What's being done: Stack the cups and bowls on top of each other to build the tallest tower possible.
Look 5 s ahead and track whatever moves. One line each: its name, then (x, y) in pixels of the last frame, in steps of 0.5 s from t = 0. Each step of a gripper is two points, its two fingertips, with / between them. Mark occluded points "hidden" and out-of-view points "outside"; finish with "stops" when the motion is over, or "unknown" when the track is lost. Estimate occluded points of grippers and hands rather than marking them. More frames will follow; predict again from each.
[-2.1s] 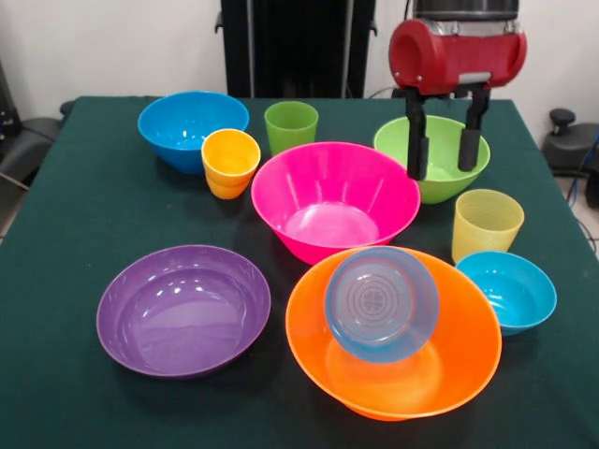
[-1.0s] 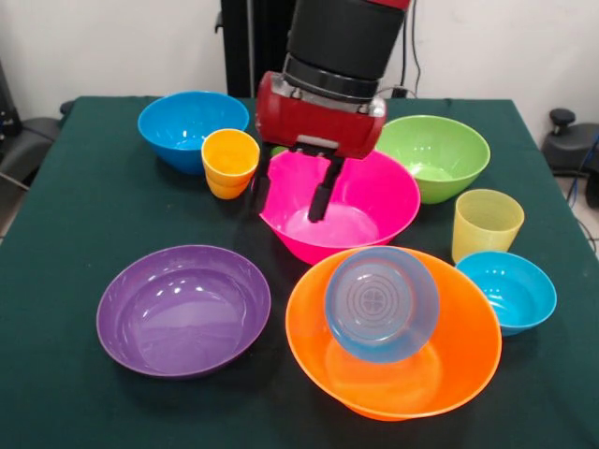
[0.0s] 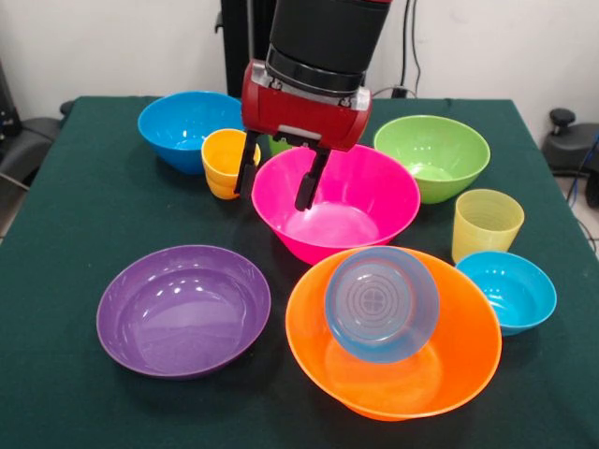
gripper: (299, 212)/(256, 203) (304, 205)/(258, 194) (353, 214)/(304, 206) (363, 221)/(315, 214) (367, 235)/(321, 229) (375, 247)/(330, 241) (382, 249)/(337, 243) (388, 260)/(341, 255) (386, 272)/(339, 268) (372, 279)/(326, 274) (366, 285)/(322, 282)

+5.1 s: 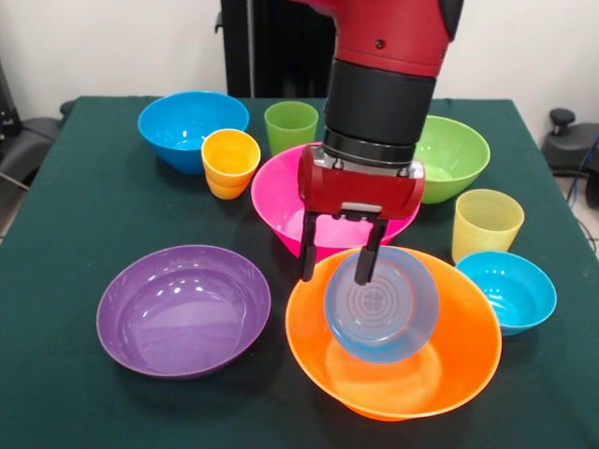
large orange bowl: (393, 333) (393, 333) (393, 333) (393, 333) (393, 333) (393, 333) (390, 332) (394, 331) (407, 328) (407, 327) (412, 297)
translucent blue bowl: (382, 304) (382, 304) (382, 304) (382, 304) (382, 304) (384, 306) (387, 305) (390, 303) (394, 300) (395, 299) (409, 277)
small blue bowl: (505, 293) (505, 293) (505, 293) (505, 293) (505, 293) (505, 293) (505, 293) (507, 292) (515, 291) (518, 291) (524, 290)
gripper: (362, 284)/(319, 282) (343, 281)/(303, 279) (331, 279)/(292, 277) (332, 279)/(293, 277) (334, 279)/(294, 277) (325, 285)/(288, 284) (329, 295)/(295, 296) (329, 300)/(298, 302) (327, 307)/(311, 309) (327, 303)/(312, 305) (332, 266)/(331, 267)

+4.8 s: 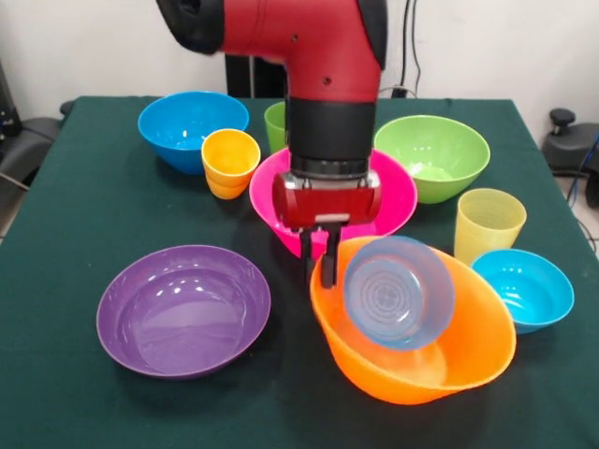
large orange bowl: (411, 320) (413, 275) (429, 235) (464, 208) (465, 170) (421, 127) (400, 93) (408, 57) (404, 28) (380, 114) (347, 178)
translucent blue bowl: (399, 293) (420, 261) (451, 232) (489, 203) (489, 163) (445, 119) (423, 86) (430, 51) (425, 22) (400, 111) (365, 172)
ribbed orange cup: (230, 164) (226, 165) (223, 166) (223, 166) (223, 166) (223, 166) (223, 166) (223, 166) (223, 166) (223, 166) (216, 167)
gripper: (327, 292)/(319, 292) (336, 245)/(336, 245) (369, 213)/(369, 213) (403, 184)/(403, 184) (403, 145)/(403, 145) (353, 96)/(353, 96) (321, 61)/(321, 61) (351, 21)/(351, 21) outside outside outside

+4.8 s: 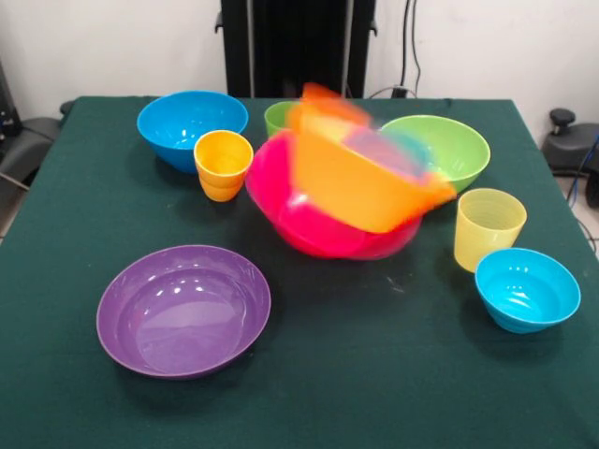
large orange bowl: (365, 166) (319, 195) stops
translucent blue bowl: (386, 165) (335, 182) stops
large pink bowl: (333, 195) (320, 199) stops
ribbed orange cup: (223, 166) (207, 168) stops
gripper: outside outside outside outside (388, 49)/(345, 58) (375, 102)/(334, 110) (366, 157)/(327, 166) (347, 205)/(308, 213) (336, 242)/(299, 249) (310, 238)/(270, 244) (274, 203)/(232, 207)

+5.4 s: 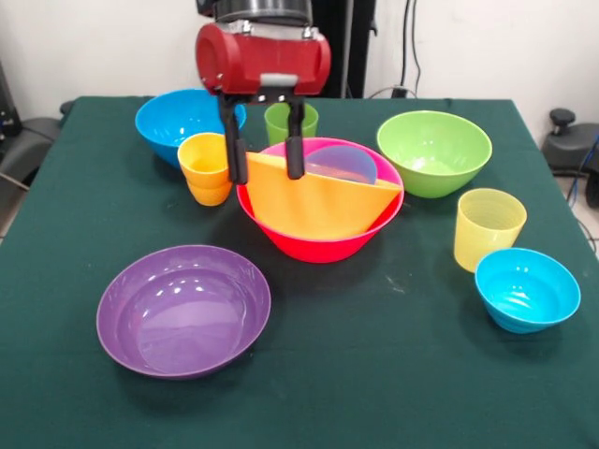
large orange bowl: (319, 195) (319, 195) (319, 195) (319, 195) (319, 195) (319, 195) (319, 195) (320, 194) (322, 187) (322, 182) (320, 178)
translucent blue bowl: (335, 182) (335, 182) (335, 182) (335, 182) (335, 182) (335, 182) (335, 182) (335, 181) (337, 171) (336, 166) (334, 163)
large pink bowl: (320, 199) (320, 199) (320, 199) (320, 199) (320, 199) (320, 199) (320, 199) (321, 197) (323, 188) (323, 182) (322, 181)
gripper: (298, 176)/(257, 180) (353, 160)/(313, 165) (357, 161)/(319, 167) (355, 181)/(321, 187) (339, 196)/(308, 202) (321, 201)/(290, 206) (323, 196)/(293, 201) (323, 193)/(299, 198) (345, 200)/(333, 204) (351, 205)/(342, 208) (334, 217)/(325, 219)

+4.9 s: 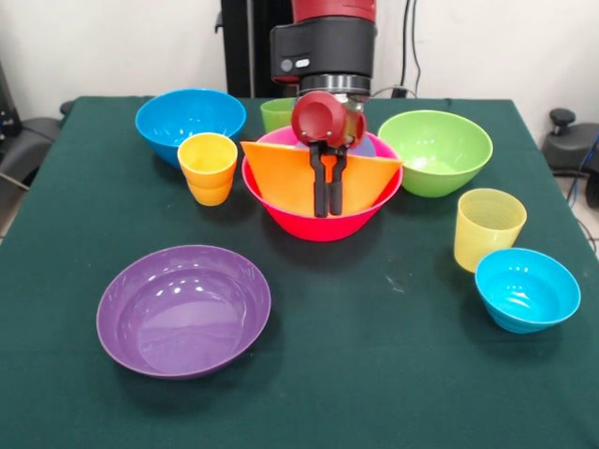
large orange bowl: (321, 180) (318, 174) (317, 168) (317, 158) (314, 151) (312, 141) (310, 136) (310, 135) stops
translucent blue bowl: (334, 165) (332, 157) (330, 153) (328, 145) (325, 138) (321, 127) (320, 122) (319, 120) stops
large pink bowl: (322, 181) (320, 178) (319, 172) (318, 161) (316, 156) (314, 150) (313, 146) stops
green cup: (286, 127) (287, 125) (285, 116) (287, 109) (291, 106) hidden hidden hidden hidden hidden (291, 97)
gripper: (340, 213)/(330, 215) (323, 214)/(313, 215) (322, 200)/(321, 200) (338, 191)/(335, 192) (354, 193)/(343, 198) (344, 201)/(343, 201) (332, 197)/(332, 197) (329, 205)/(317, 211) (327, 184)/(321, 191) (320, 161)/(320, 161) (274, 132)/(274, 132)

